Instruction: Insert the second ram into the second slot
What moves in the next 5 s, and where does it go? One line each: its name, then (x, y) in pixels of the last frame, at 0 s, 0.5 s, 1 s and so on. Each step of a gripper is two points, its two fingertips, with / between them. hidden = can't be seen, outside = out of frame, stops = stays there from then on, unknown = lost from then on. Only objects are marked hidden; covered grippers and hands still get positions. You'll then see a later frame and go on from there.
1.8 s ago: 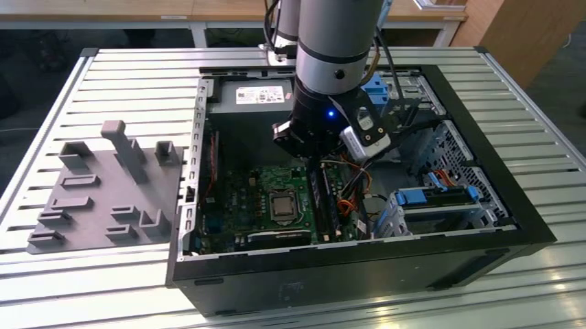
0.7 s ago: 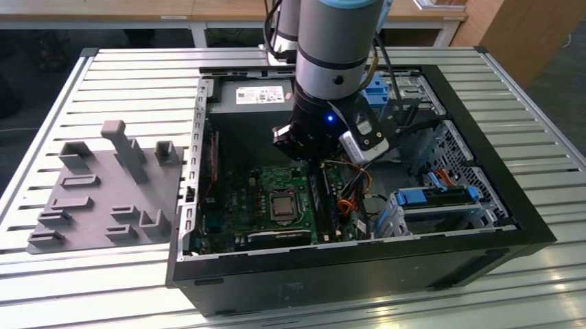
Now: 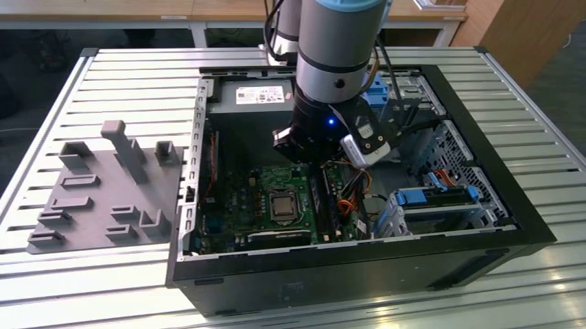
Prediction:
gripper: (314, 172)/(312, 173) (315, 173)/(312, 173) (315, 174)/(313, 174) (315, 176)/(312, 176) (314, 177)/(312, 177) (314, 177)/(312, 177) (314, 178)/(312, 178) (314, 178)/(312, 178) (314, 179)/(312, 179) (314, 181)/(312, 181) (314, 185)/(312, 186)

